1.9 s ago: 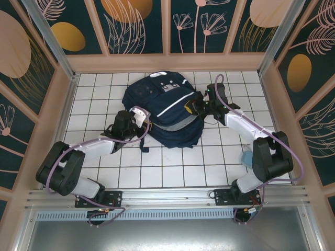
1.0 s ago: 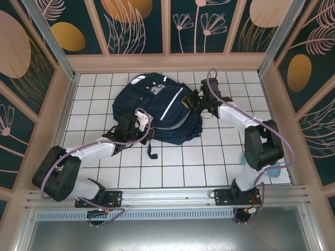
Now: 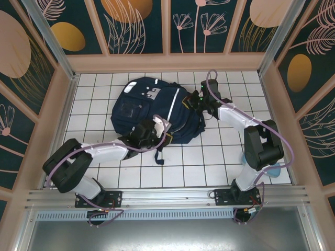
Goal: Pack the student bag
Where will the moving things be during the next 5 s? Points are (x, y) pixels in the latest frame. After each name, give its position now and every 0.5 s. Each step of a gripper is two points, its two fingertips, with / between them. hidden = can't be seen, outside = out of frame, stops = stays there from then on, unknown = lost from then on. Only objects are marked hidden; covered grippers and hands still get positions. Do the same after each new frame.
navy blue backpack: (157, 111) (156, 111) (156, 111) (156, 111) (156, 111) (156, 111) (156, 111) (156, 111) (154, 108) (152, 104) (153, 102)
left gripper: (172, 135)/(171, 138) (176, 133)/(175, 140) (159, 125)/(161, 131) (155, 123)/(158, 129) (157, 124)/(160, 129) (159, 125)/(162, 129) (159, 126)/(161, 129) (157, 127)/(158, 129) (150, 122)/(152, 124) (139, 113)/(141, 115) (133, 114)/(136, 118)
right gripper: (185, 99)/(183, 101) (191, 102)/(188, 109) (173, 131)/(173, 138) (172, 135)/(173, 143) (172, 135)/(174, 142) (173, 135)/(174, 141) (174, 136)/(175, 141) (178, 134)/(178, 138) (181, 127)/(182, 132) (166, 124)/(169, 134) (163, 122)/(166, 132)

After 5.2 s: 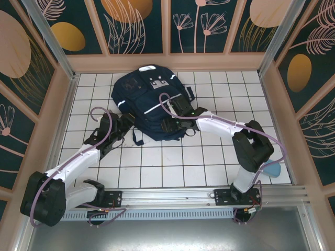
left gripper: (131, 115)/(135, 119) (133, 116)/(138, 121) (136, 117)/(141, 121) (148, 118)/(152, 123) (147, 116)/(152, 120) (147, 118)/(151, 122) (147, 115)/(150, 118) (147, 114)/(150, 117) (148, 113)/(150, 115) (148, 112)/(150, 115) (146, 115)/(148, 117)
right gripper: (162, 121)/(165, 131) (160, 122)/(163, 132) (158, 122)/(162, 131) (158, 119)/(161, 128) (158, 119)/(161, 127) (158, 118)/(161, 127) (160, 120)/(163, 128) (160, 120)/(162, 127) (160, 119)/(162, 126) (163, 120)/(165, 125) (178, 122)/(180, 125)

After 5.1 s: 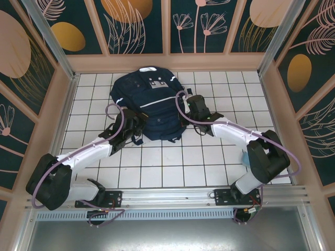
left gripper: (146, 115)/(148, 117) (147, 113)/(149, 115) (146, 113)/(148, 116) (145, 114)/(147, 116) (145, 114)/(147, 116) (145, 114)/(147, 116) (144, 114)/(146, 116) (142, 115)/(144, 117) (139, 115)/(141, 117) (135, 114)/(139, 117) (131, 113)/(136, 117)
right gripper: (182, 123)/(183, 125) (162, 124)/(164, 129) (169, 124)/(171, 128) (178, 124)/(180, 127) (172, 124)/(173, 127) (165, 123)/(167, 128) (167, 124)/(169, 128) (176, 126)/(177, 129) (178, 125)/(179, 129) (171, 123)/(171, 128) (164, 120)/(163, 127)

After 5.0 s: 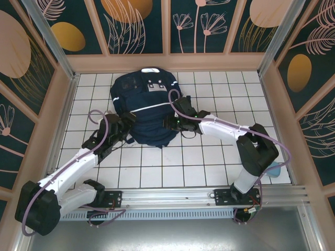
navy blue backpack: (148, 107) (148, 107) (148, 108) (145, 112) (145, 112) (144, 113) (145, 113) (149, 114) (153, 115) stops
left gripper: (131, 113)/(136, 117) (132, 113)/(137, 117) (134, 114)/(140, 119) (142, 121)/(147, 125) (142, 123)/(146, 127) (142, 126)/(144, 129) (142, 128)/(144, 130) (141, 130)/(143, 132) (140, 130)/(142, 134) (138, 124)/(142, 130) (161, 115)/(162, 123)
right gripper: (164, 120)/(163, 127) (165, 121)/(164, 128) (163, 123)/(163, 130) (155, 127)/(156, 133) (162, 124)/(164, 129) (169, 122)/(171, 126) (176, 119)/(177, 122) (180, 114)/(182, 118) (183, 110)/(183, 115) (175, 106)/(175, 115) (181, 106)/(180, 115)

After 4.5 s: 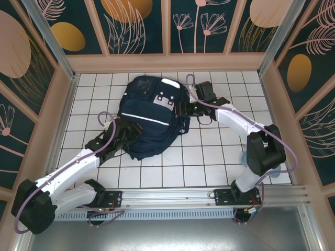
left gripper: (138, 124)/(142, 130) (161, 115)/(162, 123) (183, 123)/(176, 124) (184, 121)/(177, 121) (184, 121)/(177, 121) (175, 112)/(167, 114) (174, 113)/(167, 115) (173, 114)/(169, 115) (174, 114)/(170, 115) (178, 114)/(174, 116) (175, 118)/(174, 122)
right gripper: (175, 106)/(175, 115) (181, 106)/(180, 115) (200, 108)/(198, 116) (203, 110)/(201, 117) (201, 110)/(199, 117) (184, 111)/(180, 118) (177, 109)/(174, 115) (173, 113)/(170, 115) (173, 118)/(170, 121) (172, 125)/(170, 128) (173, 124)/(171, 128)

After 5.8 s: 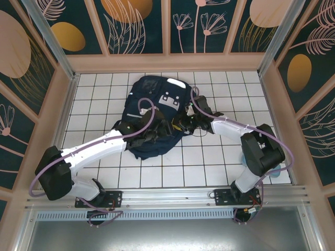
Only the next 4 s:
left gripper: (168, 124)/(171, 134) (167, 127)/(171, 135) (167, 129)/(171, 136) (167, 125)/(170, 132) (167, 124)/(170, 130) (166, 125)/(168, 131) (155, 125)/(155, 132) (150, 125)/(150, 134) (155, 126)/(155, 134)
right gripper: (174, 120)/(172, 125) (172, 117)/(169, 123) (169, 115)/(166, 120) (168, 115)/(165, 120) (168, 115)/(166, 120) (171, 114)/(169, 118) (183, 108)/(181, 113) (189, 100)/(186, 107) (179, 113)/(176, 120)

